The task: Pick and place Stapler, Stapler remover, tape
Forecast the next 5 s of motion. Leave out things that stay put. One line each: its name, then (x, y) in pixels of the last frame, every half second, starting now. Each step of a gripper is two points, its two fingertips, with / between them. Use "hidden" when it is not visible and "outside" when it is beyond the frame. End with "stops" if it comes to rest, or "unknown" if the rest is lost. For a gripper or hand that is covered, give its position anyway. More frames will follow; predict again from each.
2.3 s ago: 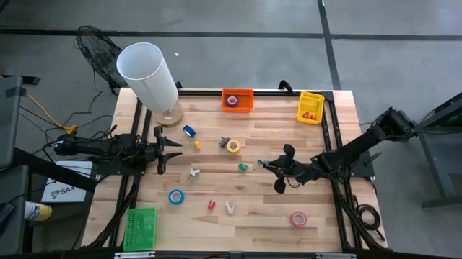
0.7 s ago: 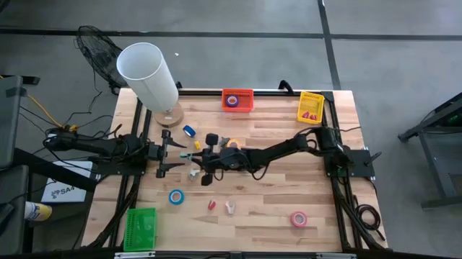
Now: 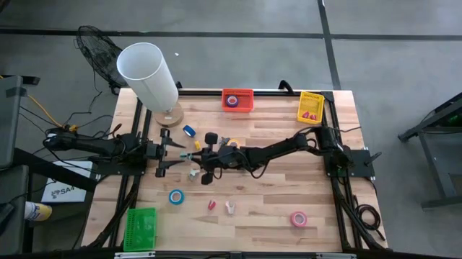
light teal staple remover: (186, 155) (186, 155) (186, 155) (186, 156) (184, 163) (177, 178) (166, 192) (154, 206) hidden hidden hidden
robot's left gripper: (186, 148)/(185, 161) (186, 153)/(185, 159) (186, 153)/(185, 159) (186, 153)/(185, 159) (184, 162)/(182, 169) (175, 172)/(172, 177) (164, 186)/(159, 190) (153, 201)/(149, 205) (143, 210)/(140, 216) (143, 209)/(140, 215) (143, 213)/(138, 222)
robot's right gripper: (188, 157)/(188, 155) (188, 157)/(188, 155) (188, 157)/(188, 155) (190, 157)/(191, 150) (204, 155)/(206, 148) (214, 158)/(216, 151) (218, 157)/(220, 151) stops

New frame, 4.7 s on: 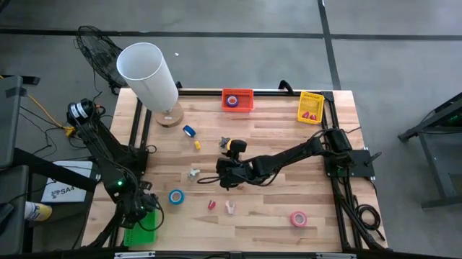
robot's left gripper: (143, 210)/(140, 217) (142, 213)/(137, 223) (154, 195)/(149, 206) (172, 168)/(171, 179) (193, 158)/(191, 168) (204, 156)/(202, 165) (201, 158)/(199, 168) stops
robot's right gripper: (220, 160)/(222, 153) (224, 158)/(226, 151) (237, 155)/(241, 149) (243, 153)/(247, 147) (247, 158)/(252, 150) (242, 164)/(247, 155) (246, 170)/(250, 161) (250, 174)/(254, 165) (246, 174)/(250, 166) (244, 169)/(249, 160) (243, 166)/(247, 159)

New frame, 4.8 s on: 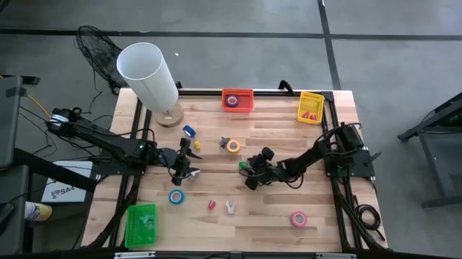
small green stapler: (243, 167) (223, 174) (203, 180) (188, 186) (188, 186) (188, 186) (188, 186) (188, 186) (190, 185) (196, 184) (205, 180)
robot's left gripper: (202, 158)/(199, 168) (202, 158)/(199, 168) (201, 158)/(199, 168) (201, 158)/(199, 168) (194, 168)/(190, 178) (186, 173)/(183, 183) (188, 181)/(185, 190) (187, 182)/(184, 192) (185, 186)/(184, 189) (195, 187)/(194, 189) (206, 176)/(205, 178)
robot's right gripper: (243, 167)/(247, 159) (244, 165)/(246, 162) (245, 164)/(245, 164) (245, 166)/(245, 165) (244, 166)/(245, 166) (244, 166)/(245, 166) (244, 166)/(245, 166) (244, 166)/(245, 166) (244, 166)/(245, 166) (239, 174)/(240, 173) (230, 182)/(229, 179)

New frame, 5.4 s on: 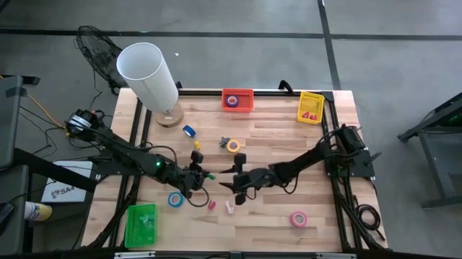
small green stapler: (210, 176) (211, 175) (211, 175) (211, 175) (213, 175) (221, 164) (245, 143) (272, 125) hidden hidden hidden
robot's right gripper: (219, 182)/(219, 173) (213, 181)/(213, 172) (212, 178)/(212, 172) (212, 176)/(212, 174) (212, 176)/(212, 175) (223, 166)/(224, 164) (245, 146)/(246, 144) (281, 124)/(282, 123) (303, 112)/(304, 110) (309, 106)/(310, 105) (306, 106)/(307, 105)

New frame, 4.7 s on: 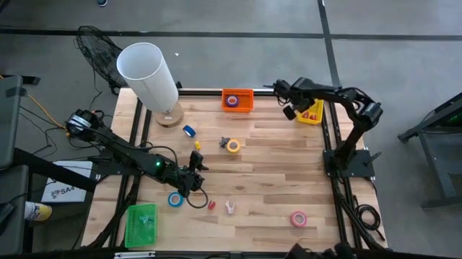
robot's right gripper: (309, 106)/(310, 105) (304, 106)/(306, 105) (299, 108)/(301, 107) (300, 106)/(305, 104) (301, 100)/(306, 98) (294, 122)/(298, 118) (294, 151)/(297, 147) (298, 177)/(302, 169) (297, 211)/(296, 199) (298, 216)/(297, 205) (295, 215)/(295, 204)

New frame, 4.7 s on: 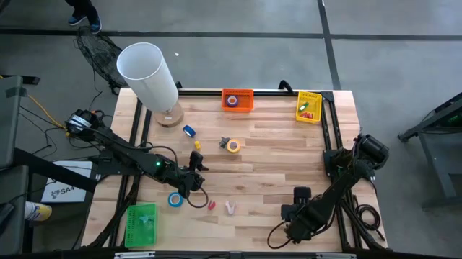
pink tape roll: hidden hidden hidden hidden hidden hidden hidden (238, 114) (235, 96) hidden hidden
robot's right gripper: (297, 217)/(297, 205) (297, 216)/(297, 206) (300, 216)/(300, 205) (302, 211)/(303, 202) (300, 204)/(300, 203) (272, 179)/(272, 178) (247, 143)/(248, 142) (240, 109)/(241, 108) (239, 87)/(240, 87) (237, 91)/(238, 91) (244, 95)/(245, 94)

